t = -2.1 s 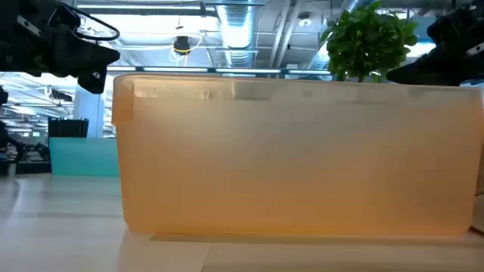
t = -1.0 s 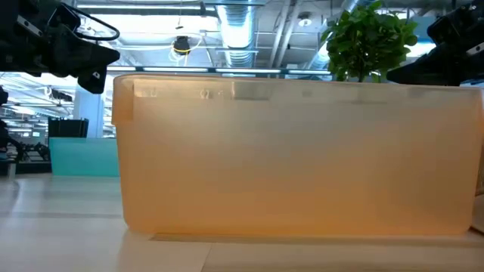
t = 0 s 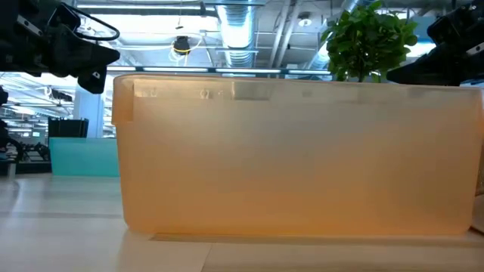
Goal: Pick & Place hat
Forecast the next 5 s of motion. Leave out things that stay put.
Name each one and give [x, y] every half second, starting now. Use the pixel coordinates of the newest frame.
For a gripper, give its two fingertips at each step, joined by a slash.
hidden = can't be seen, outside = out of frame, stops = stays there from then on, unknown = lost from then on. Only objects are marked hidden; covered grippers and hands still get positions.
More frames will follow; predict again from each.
beige baseball cap: hidden hidden hidden hidden hidden hidden hidden hidden [213, 58] [186, 73] [143, 114]
robot's left gripper: [118, 53]/[118, 53] [118, 50]/[118, 50] [160, 23]/[160, 23] [219, 40]/[222, 39] [241, 104]/[249, 99] [230, 158]/[239, 160] [229, 165]/[230, 166] [229, 115]/[229, 115] [213, 48]/[213, 48] [174, 68]/[174, 68] [135, 96]/[135, 96]

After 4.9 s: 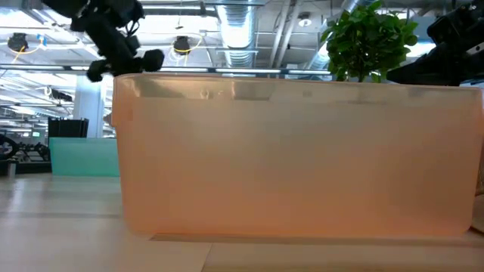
beige baseball cap: [145, 109] [136, 136] hidden hidden hidden hidden hidden hidden hidden hidden hidden
robot's left gripper: [141, 92]/[141, 92] [126, 116]/[126, 116] [120, 120]/[128, 119] [125, 115]/[137, 114] [157, 70]/[163, 68] [191, 52]/[191, 52] [183, 79]/[183, 79] [150, 114]/[150, 114] [129, 99]/[129, 99] [131, 78]/[131, 78] [129, 80]/[129, 80]
robot's right gripper: [386, 79]/[386, 79] [386, 79]/[386, 79] [386, 79]/[386, 79] [386, 79]/[386, 79] [387, 79]/[387, 79] [386, 78]/[386, 78] [386, 77]/[386, 77] [375, 54]/[375, 54] [329, 41]/[329, 41] [352, 115]/[355, 115] [339, 126]/[363, 127]

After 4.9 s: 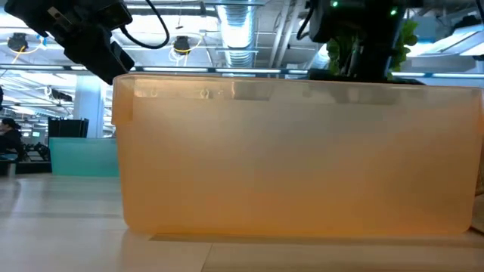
dark denim cap: hidden hidden hidden hidden hidden hidden hidden hidden [281, 52] [289, 69] [296, 85]
robot's left gripper: [129, 80]/[129, 80] [130, 80]/[130, 80] [130, 77]/[130, 77] [128, 79]/[128, 79] [129, 79]/[129, 79] [134, 76]/[134, 76] [137, 76]/[137, 76] [138, 77]/[138, 77] [147, 68]/[147, 68] [158, 56]/[158, 56] [158, 56]/[158, 56]
robot's right gripper: [342, 126]/[363, 128] [338, 110]/[362, 114] [352, 106]/[371, 109] [347, 139]/[366, 148] [334, 145]/[359, 158] [315, 153]/[336, 168] [315, 153]/[317, 154] [286, 63]/[286, 63] [317, 34]/[317, 35] [319, 72]/[318, 72] [326, 65]/[316, 68]

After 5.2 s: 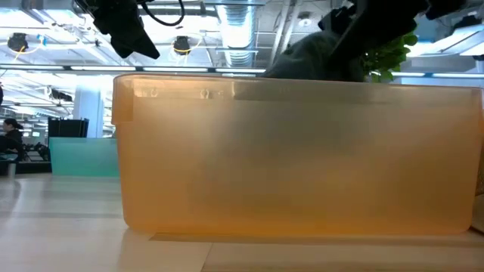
dark denim cap: [299, 92] [288, 112] [281, 125] stops
robot's left gripper: [158, 56]/[158, 56] [156, 59]/[156, 59] [155, 59]/[155, 59] [156, 59]/[155, 56] [164, 49]/[161, 39] [174, 24]/[175, 16] [108, 45]/[111, 40] [34, 61]/[43, 56] outside outside outside
robot's right gripper: [330, 74]/[314, 77] [338, 83]/[322, 85] [369, 89]/[361, 91] [399, 82]/[399, 82] [419, 69]/[419, 69] [426, 65]/[426, 65] [424, 85]/[424, 85] [434, 106]/[434, 106] [431, 105]/[431, 105] stops

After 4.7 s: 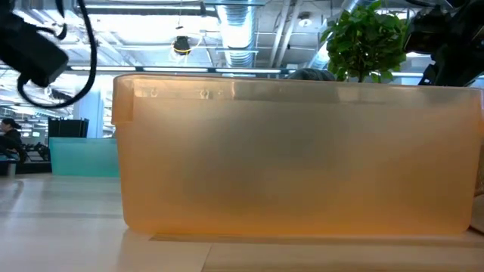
dark denim cap: hidden hidden hidden hidden [260, 16] [266, 60] [272, 104] [275, 130] stops
translucent orange plastic bin: [297, 156] [297, 156] [303, 156] [308, 156] stops
robot's left gripper: outside outside [31, 46]/[31, 46] outside outside [254, 55]/[254, 55] [223, 79]/[239, 67] [206, 34]/[223, 15] [206, 33]/[207, 32] [170, 62]/[170, 62] [160, 70]/[159, 70]
robot's right gripper: [429, 105]/[429, 105] [429, 105]/[429, 105] [427, 104]/[427, 104] [408, 96]/[408, 96] [406, 96]/[406, 96] [406, 96]/[406, 96] [406, 96]/[406, 96] [399, 89]/[399, 89] [382, 43]/[382, 43] outside outside

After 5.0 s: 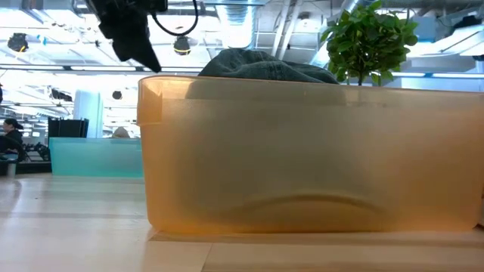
beige baseball cap: [482, 213] [482, 213] [482, 213] [482, 204] [469, 126] [420, 78] [347, 50] [274, 22] [244, 14] [242, 19] [185, 45]
robot's left gripper: [160, 70]/[159, 70] [178, 54]/[178, 54] [178, 54]/[178, 54] [178, 54]/[178, 54] [176, 54]/[176, 54] [189, 41]/[189, 40] [215, 16]/[218, 1] outside [228, 0]/outside outside [204, 18]/[204, 18]
robot's right gripper: outside outside outside outside outside [403, 28]/[403, 28] outside outside outside outside [292, 17]/[298, 28]

